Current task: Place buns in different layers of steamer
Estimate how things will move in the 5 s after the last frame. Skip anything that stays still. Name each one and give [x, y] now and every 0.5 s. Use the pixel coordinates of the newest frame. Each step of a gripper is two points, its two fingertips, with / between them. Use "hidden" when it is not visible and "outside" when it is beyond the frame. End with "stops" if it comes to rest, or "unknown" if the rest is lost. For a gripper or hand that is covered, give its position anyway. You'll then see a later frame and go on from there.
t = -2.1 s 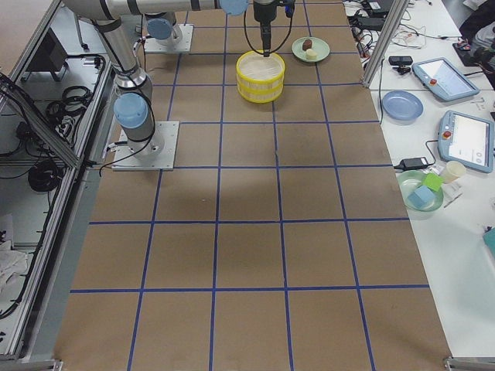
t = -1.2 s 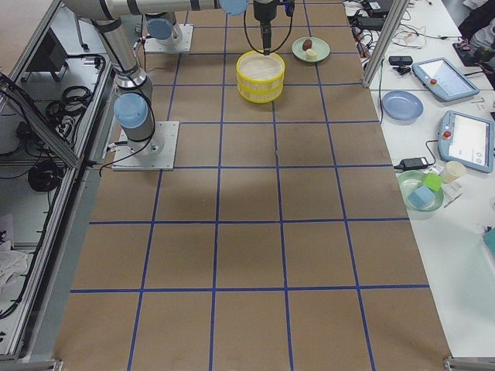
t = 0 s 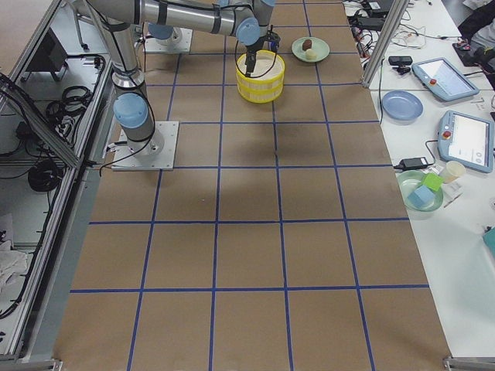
yellow steamer top layer: [261, 71] [261, 71] [260, 71] [259, 71] [259, 70] [258, 80] [256, 89] [254, 87] stops
white bun: [311, 54] [311, 54] [311, 54] [311, 54] [311, 54] [311, 54] [309, 51] [305, 44] hidden hidden hidden
left gripper: [248, 77]/[251, 72] [252, 82]/[253, 78] [255, 84]/[256, 81] [258, 85]/[259, 81] [261, 85]/[262, 82] [263, 95]/[264, 92] [262, 104]/[264, 101] [261, 103]/[262, 100] [260, 103]/[261, 100] stops
right gripper: outside [310, 31]/[308, 24] [310, 36]/[308, 29] [311, 44]/[308, 37] [311, 51]/[308, 45] [311, 54]/[309, 49] [310, 50]/[307, 45] [304, 44]/[302, 39] [281, 48]/[279, 44] [263, 57]/[262, 53] [261, 65]/[260, 60]

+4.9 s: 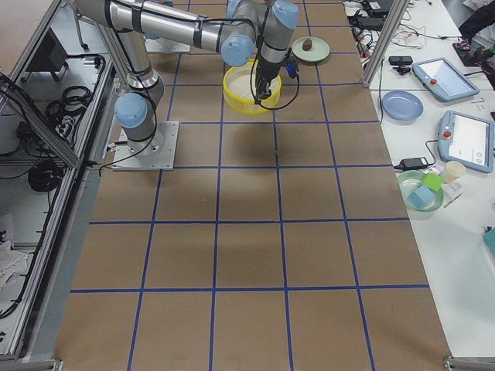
yellow steamer top layer: [252, 87] [254, 80] [256, 72] [256, 68] [255, 68] stops
brown bun: [307, 45] [307, 45] [307, 45] [307, 45] [307, 45] [307, 45] [305, 41] [302, 36] [299, 32] [283, 36] [260, 45]
left gripper: [258, 104]/[259, 100] [256, 94]/[258, 91] [255, 84]/[257, 81] [254, 80]/[256, 77] [254, 81]/[256, 77] [254, 82]/[255, 78] [260, 76]/[262, 72] [270, 68]/[270, 64] [279, 60]/[279, 56] [276, 58]/[276, 53] [268, 57]/[268, 53]
right gripper: [256, 68]/[255, 63] [273, 57]/[272, 51] [290, 45]/[289, 39] [300, 41]/[299, 35] [303, 44]/[302, 38] [306, 48]/[305, 41] [305, 45]/[304, 38] [303, 40]/[302, 33] [300, 35]/[299, 29] [284, 39]/[283, 33] [261, 48]/[260, 42]

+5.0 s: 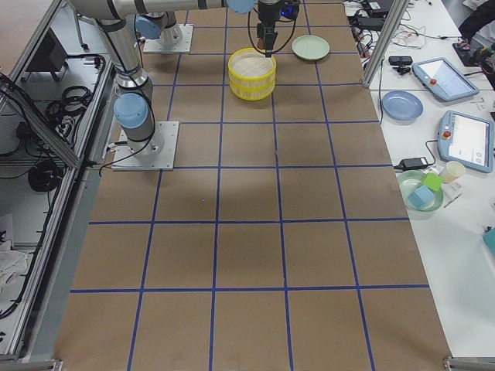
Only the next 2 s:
brown bun: [261, 45] [248, 61] [240, 71] stops
right gripper: [261, 48]/[260, 42] [261, 50]/[254, 44] [261, 51]/[250, 46] outside outside

